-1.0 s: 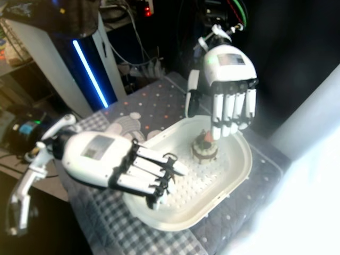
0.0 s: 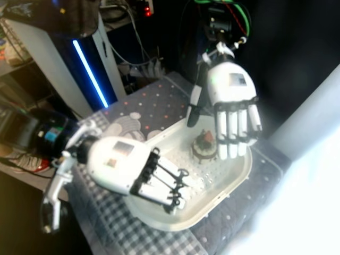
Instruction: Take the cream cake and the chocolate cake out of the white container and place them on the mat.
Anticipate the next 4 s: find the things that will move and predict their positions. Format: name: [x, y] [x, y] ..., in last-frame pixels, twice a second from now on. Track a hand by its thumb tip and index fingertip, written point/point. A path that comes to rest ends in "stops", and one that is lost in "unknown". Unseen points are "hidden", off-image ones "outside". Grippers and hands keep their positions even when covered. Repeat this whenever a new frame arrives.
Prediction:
cream cake with strawberry: [205, 147] [206, 145] [208, 143] [208, 137] [202, 113] [185, 96] [163, 98] [152, 101] [143, 106]
brown chocolate cake: hidden hidden hidden hidden [146, 158] [133, 126] [123, 126] [122, 128] [123, 129]
left robot hand: [155, 170]/[201, 185] [154, 174]/[190, 187] [152, 178]/[180, 188] [147, 174]/[171, 182] [132, 149]/[156, 151] [122, 118]/[141, 118] [112, 119]/[129, 120] [110, 118]/[128, 121] [109, 116]/[131, 123]
right robot hand: [191, 125]/[223, 158] [196, 131]/[221, 157] [201, 137]/[218, 156] [203, 135]/[218, 148] [195, 107]/[212, 118] [178, 90]/[190, 99] [155, 93]/[164, 103] [147, 91]/[160, 108] [142, 87]/[161, 114]

